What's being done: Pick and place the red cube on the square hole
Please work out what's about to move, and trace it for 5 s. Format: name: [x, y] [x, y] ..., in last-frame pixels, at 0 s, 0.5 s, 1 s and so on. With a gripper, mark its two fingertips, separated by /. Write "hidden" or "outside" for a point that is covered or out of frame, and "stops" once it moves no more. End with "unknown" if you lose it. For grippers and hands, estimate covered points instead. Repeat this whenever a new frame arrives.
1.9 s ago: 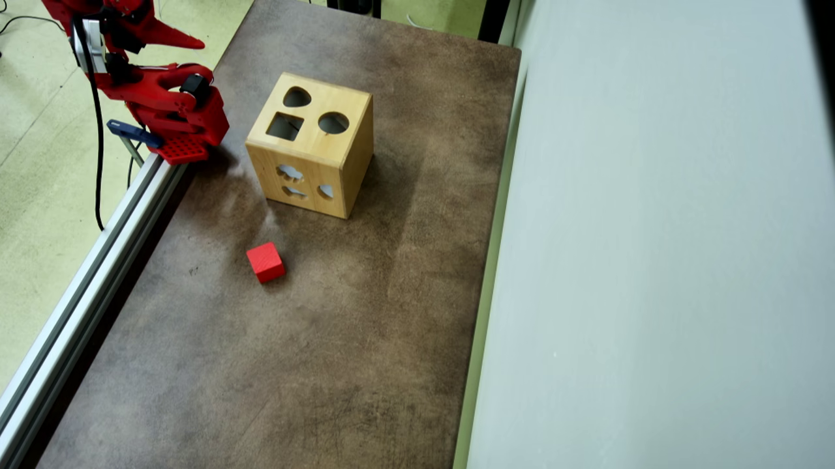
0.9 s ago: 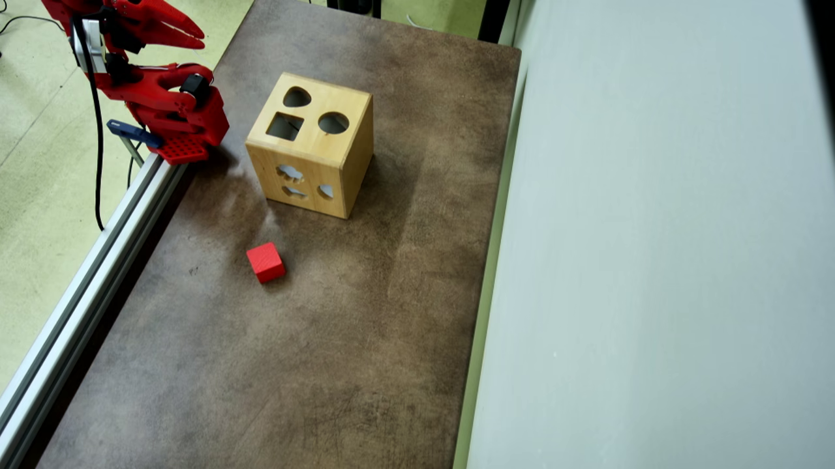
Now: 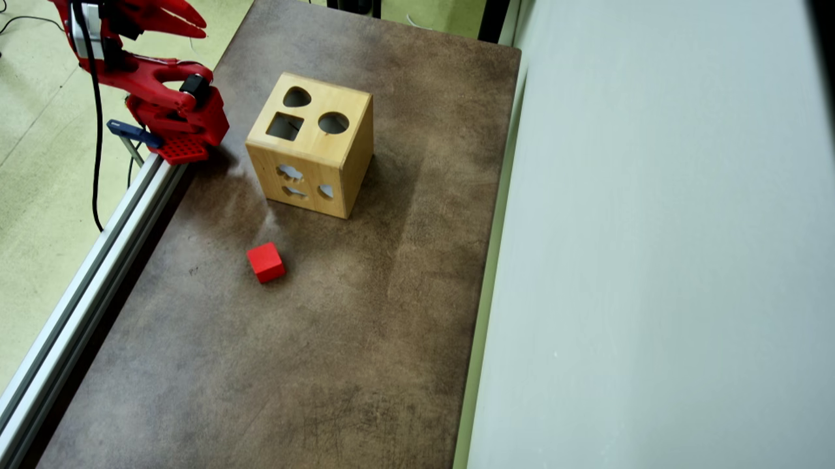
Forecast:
gripper: [215, 35]/[214, 39] [225, 62]/[224, 65] [211, 138]/[207, 138] [225, 163]/[218, 164] [233, 177]/[226, 179] [233, 177]/[226, 179] [235, 183]/[208, 189] [234, 180]/[170, 194] [243, 201]/[181, 213] [250, 219]/[191, 229] [257, 245]/[201, 254]

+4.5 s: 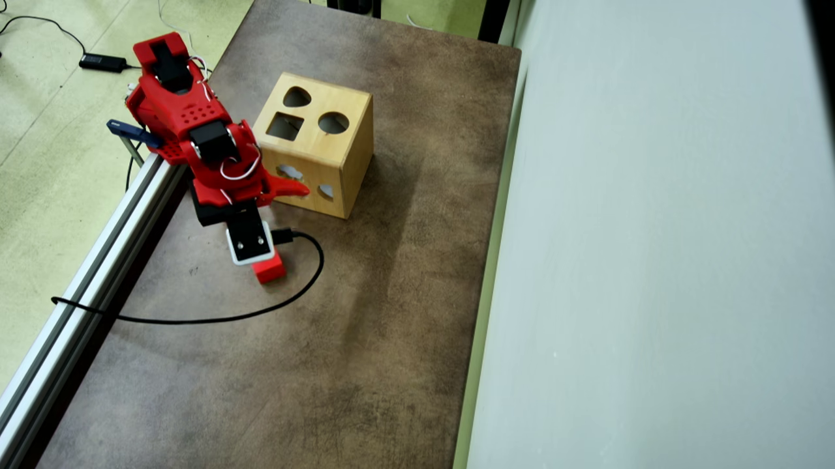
gripper: [250, 219]/[191, 229] [257, 245]/[201, 254] [258, 254]/[204, 262] [249, 257]/[195, 266] [251, 256]/[198, 265] [259, 276]/[207, 286] [258, 266]/[206, 276] [260, 259]/[209, 270] [263, 264]/[211, 276] [263, 265]/[226, 273] [263, 265]/[244, 269]

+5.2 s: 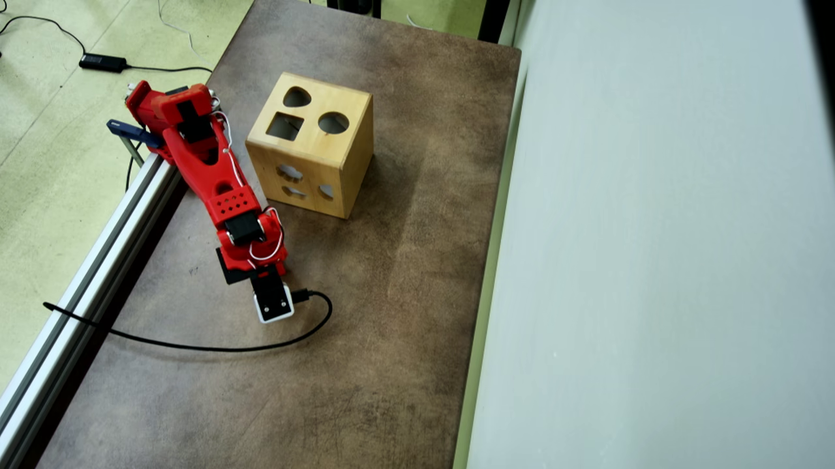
red cube: [269, 262] [254, 267] [213, 238] [198, 225] [227, 171] [270, 104] [286, 98] [283, 107] [282, 108] [279, 112] [278, 114]
gripper: [263, 264]/[244, 269] [249, 270]/[229, 273] [209, 241]/[187, 241] [194, 229]/[176, 220] [223, 180]/[208, 175] [266, 115]/[251, 115] [280, 104]/[264, 103] [277, 112]/[261, 106] [277, 112]/[260, 107] [275, 114]/[258, 109] [272, 117]/[254, 111]

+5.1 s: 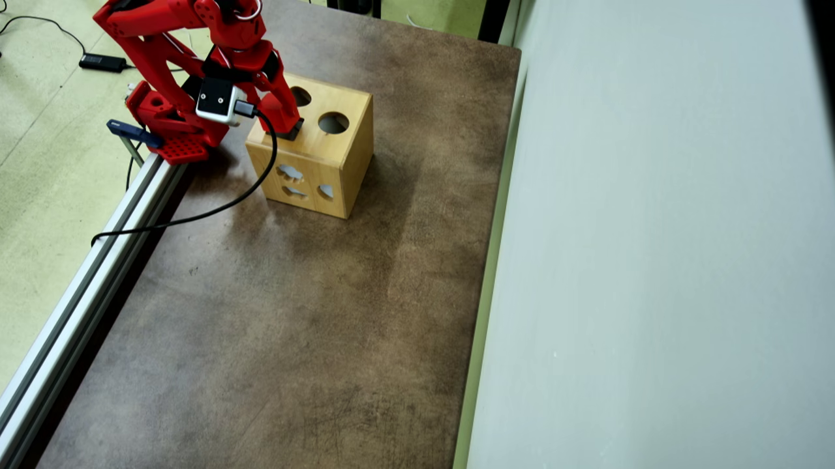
gripper: [272, 117]/[254, 111] [272, 117]/[254, 112] [270, 118]/[253, 112] [270, 120]/[252, 113] [270, 122]/[252, 116] [271, 123]/[253, 116] [271, 123]/[253, 116] [271, 123]/[253, 116] [269, 112]/[189, 79] stops

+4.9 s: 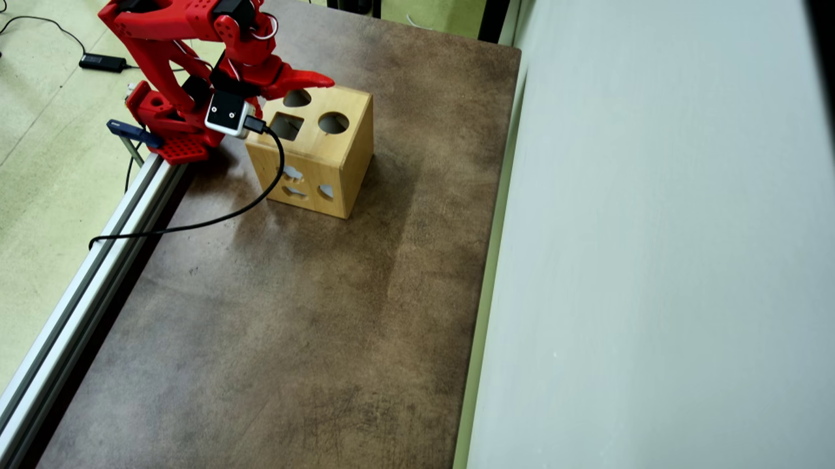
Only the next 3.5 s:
gripper: [269, 112]/[189, 79] [237, 67]/[184, 80] [184, 28]/[184, 84] [184, 28]/[184, 84] [184, 28]/[184, 84] [194, 37]/[191, 85] [206, 46]/[206, 47] [206, 46]/[206, 47]

